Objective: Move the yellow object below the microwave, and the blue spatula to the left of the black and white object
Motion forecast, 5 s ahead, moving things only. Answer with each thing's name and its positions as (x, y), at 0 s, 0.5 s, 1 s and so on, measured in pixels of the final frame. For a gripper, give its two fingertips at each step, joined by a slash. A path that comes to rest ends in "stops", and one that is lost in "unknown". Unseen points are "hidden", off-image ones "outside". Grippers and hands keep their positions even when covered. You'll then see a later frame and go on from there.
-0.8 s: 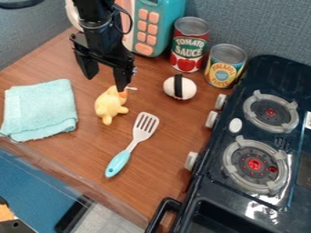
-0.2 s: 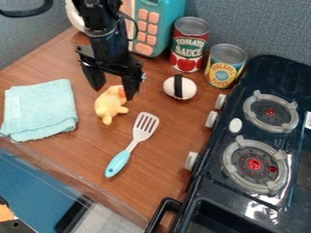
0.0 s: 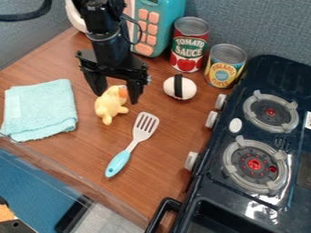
yellow plush duck: (111, 104) hidden (111, 104) (111, 104) (111, 104) (111, 104) (111, 104) (110, 104) (108, 101) (106, 98) (100, 91)
spatula with blue handle: (133, 144) (133, 144) (133, 144) (132, 144) (130, 144) (136, 136) (147, 111) (130, 116) (121, 111) (112, 105) (102, 96)
black robot gripper: (99, 95)/(134, 104) (101, 134)/(141, 139) (99, 164)/(140, 173) (105, 166)/(137, 172) (112, 168)/(134, 171) (125, 162)/(144, 164) (147, 143)/(167, 137) (136, 148)/(154, 141) (127, 141)/(145, 133) (118, 134)/(136, 125) (109, 123)/(126, 114)

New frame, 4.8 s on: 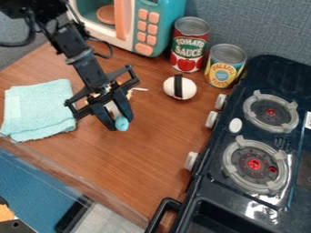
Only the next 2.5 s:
yellow plush duck: (105, 96) (92, 83) (79, 70) (66, 56) (66, 53) (68, 52)
spatula with blue handle: (107, 102) (96, 88) (84, 75) (73, 61) (86, 64) (106, 72)
black robot gripper: (113, 130)/(131, 121) (103, 113)/(119, 104) (92, 96)/(106, 87) (81, 79)/(94, 70) (92, 83)/(106, 75) (108, 92)/(124, 85)

